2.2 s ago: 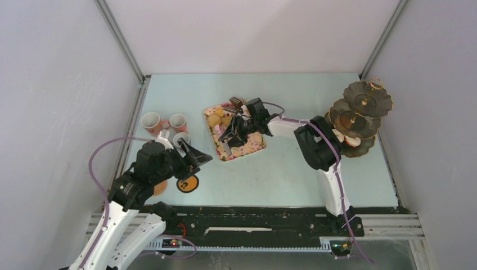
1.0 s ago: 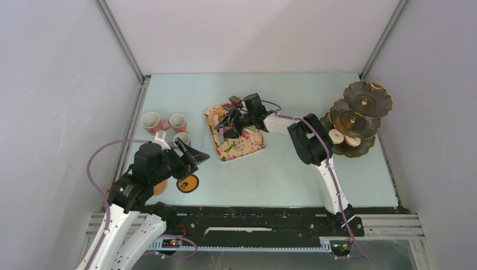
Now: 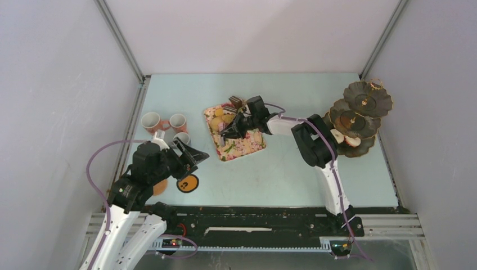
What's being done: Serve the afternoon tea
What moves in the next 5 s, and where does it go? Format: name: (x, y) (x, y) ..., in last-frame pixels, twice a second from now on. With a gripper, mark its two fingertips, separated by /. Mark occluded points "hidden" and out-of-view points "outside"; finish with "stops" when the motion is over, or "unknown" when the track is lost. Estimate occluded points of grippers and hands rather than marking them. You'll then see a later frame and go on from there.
pink-tipped tongs: (222, 134) (228, 146) (268, 161) (321, 171) (335, 165) (349, 159) (355, 153) (359, 149) (356, 146) (357, 148) (359, 151)
round orange pastry: (216, 125) (220, 132) (258, 140) (327, 154) (344, 148) (361, 142) (363, 139) (365, 136) hidden hidden hidden
robot's left gripper: (197, 166)/(207, 155) (200, 165)/(210, 154) (201, 165)/(212, 156) (205, 165)/(215, 157) (206, 166)/(217, 160) (204, 167)/(217, 167) (202, 167)/(217, 169) (202, 168)/(218, 171) stops
robot's right gripper: (219, 135)/(220, 137) (224, 147)/(225, 148) (265, 162)/(266, 163) (316, 171)/(317, 173) (328, 167)/(329, 169) (345, 157)/(345, 159) (347, 157)/(347, 159) (355, 147)/(355, 149) (353, 145)/(353, 147) (352, 140)/(352, 145) (353, 140)/(353, 147)

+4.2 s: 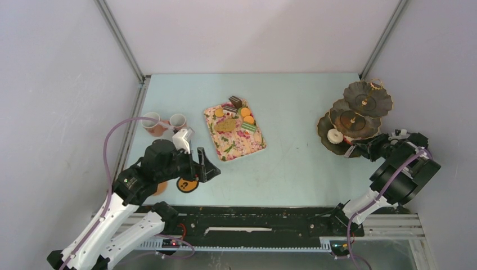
pink-tipped tongs: (356, 145) (358, 149) (360, 152) (363, 155) (328, 158) (278, 160) (264, 150) (271, 133) (285, 128) (294, 125) (293, 125)
robot's left gripper: (204, 168)/(220, 171) (204, 168)/(220, 170) (205, 167)/(221, 168) (206, 166)/(221, 166) (199, 160)/(215, 160) (194, 158)/(212, 159) (187, 147)/(206, 146) (189, 146)/(209, 143) (192, 146)/(211, 144) (194, 151)/(212, 149) (193, 153)/(211, 150)
robot's right gripper: (353, 142)/(353, 145) (352, 140)/(353, 146) (355, 141)/(355, 148) (359, 149)/(360, 156) (325, 169)/(328, 176) (283, 181)/(290, 184) (257, 151)/(265, 146) (269, 142)/(277, 135) (276, 137)/(291, 133) (282, 135)/(301, 138) (286, 133)/(297, 136)

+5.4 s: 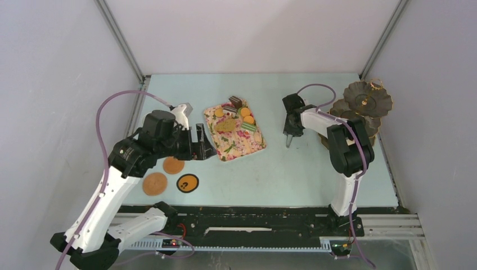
pink-tipped tongs: (291, 126) (285, 129) (272, 133) (263, 139) (263, 137) (261, 131) (259, 130) (259, 129) (292, 141) (320, 144) (346, 145)
green striped cake slice: (249, 128) (249, 128) (249, 128) (249, 128) (249, 128) (248, 128) (246, 128) (246, 127) (275, 130) (306, 131) (336, 133)
robot's left gripper: (197, 151)/(215, 151) (194, 151)/(213, 152) (193, 151)/(212, 152) (191, 151)/(211, 153) (191, 151)/(211, 153) (191, 151)/(211, 153) (191, 151)/(211, 153) (191, 151)/(211, 153) (191, 149)/(211, 152) (201, 152)/(219, 158) (193, 152)/(213, 165)
robot's right gripper: (288, 134)/(293, 135) (284, 135)/(288, 136) (265, 142)/(270, 143) (260, 138)/(265, 141) (265, 137)/(270, 140) (264, 132)/(268, 136) (262, 133)/(265, 135) (262, 132)/(264, 134) (289, 138)/(291, 139) (339, 161)/(341, 164) (350, 158)/(352, 161)

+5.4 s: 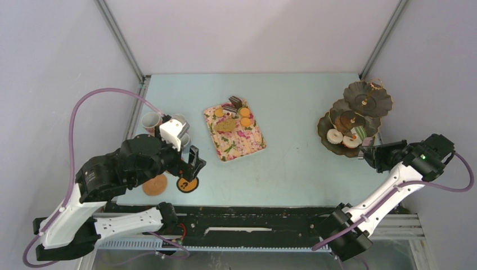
pink-tipped tongs: (366, 145) (371, 136) (372, 131) (371, 132) (370, 133) (332, 145) (262, 146) (239, 130) (256, 125) (284, 127) (312, 130)
green striped cake slice: (359, 134) (367, 128) (367, 124) (364, 127) (361, 129) (361, 129) (361, 129) (361, 129) (361, 129) hidden hidden
flat golden fish-shaped pastry: (226, 125) (226, 125) (226, 125) (226, 125) (226, 125) (226, 125) (226, 125) (226, 125) (238, 123) (269, 116) (299, 110)
robot's left gripper: (184, 147)/(206, 161) (190, 146)/(211, 161) (193, 145)/(214, 159) (193, 144)/(214, 159) (192, 144)/(213, 159) (192, 143)/(213, 158) (175, 130)/(200, 138) (168, 131)/(195, 135) (168, 131)/(194, 134) (170, 132)/(195, 135) (176, 138)/(200, 143)
robot's right gripper: (362, 149)/(362, 152) (373, 139)/(372, 143) (369, 134)/(370, 137) (367, 133)/(368, 139) (370, 134)/(371, 141) (334, 145)/(337, 151) (247, 144)/(253, 147) (242, 129)/(247, 131) (245, 127)/(250, 130) (246, 130)/(248, 132) (308, 133)/(310, 136)

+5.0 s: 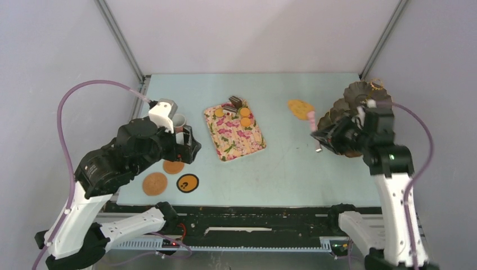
pink-tipped tongs: (315, 130) (343, 146) (364, 142) (380, 139) (376, 134) (374, 131) (378, 134) (363, 143) (295, 148) (250, 117) (238, 110)
flat golden fish-shaped pastry: (301, 110) (339, 128) (362, 126) (380, 124) (372, 121) (367, 119) stops
robot's right gripper: (312, 134)/(314, 137) (341, 148)/(342, 152) (367, 153)/(367, 157) (377, 140)/(377, 144) (373, 135)/(374, 138) (371, 132)/(372, 138) (376, 132)/(377, 139) (362, 144)/(365, 150) (297, 162)/(302, 164) (245, 120)/(251, 119) (247, 104)/(253, 103)

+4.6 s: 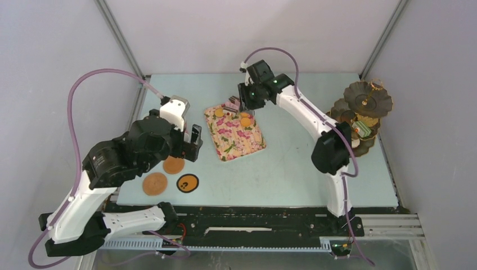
pink-tipped tongs: (240, 106) (237, 111) (231, 114) (229, 116) (228, 116) (227, 116) (227, 116) (228, 117) (232, 121) (236, 132) (240, 139)
robot's left gripper: (176, 131)/(202, 141) (177, 131)/(202, 140) (176, 130)/(202, 140) (182, 137)/(206, 142) (218, 128)/(232, 128) (225, 126)/(235, 128) (229, 131)/(230, 131) (226, 131)/(226, 131) (225, 129)/(225, 129) (231, 136)/(231, 136) (236, 143)/(236, 143)
robot's right gripper: (242, 111)/(248, 109) (248, 105)/(253, 104) (250, 103)/(258, 103) (237, 125)/(248, 127) (282, 126)/(294, 129) (283, 136)/(294, 139) (282, 138)/(294, 141) (282, 129)/(295, 140) (281, 118)/(286, 132) (257, 134)/(264, 149) (243, 145)/(250, 155)

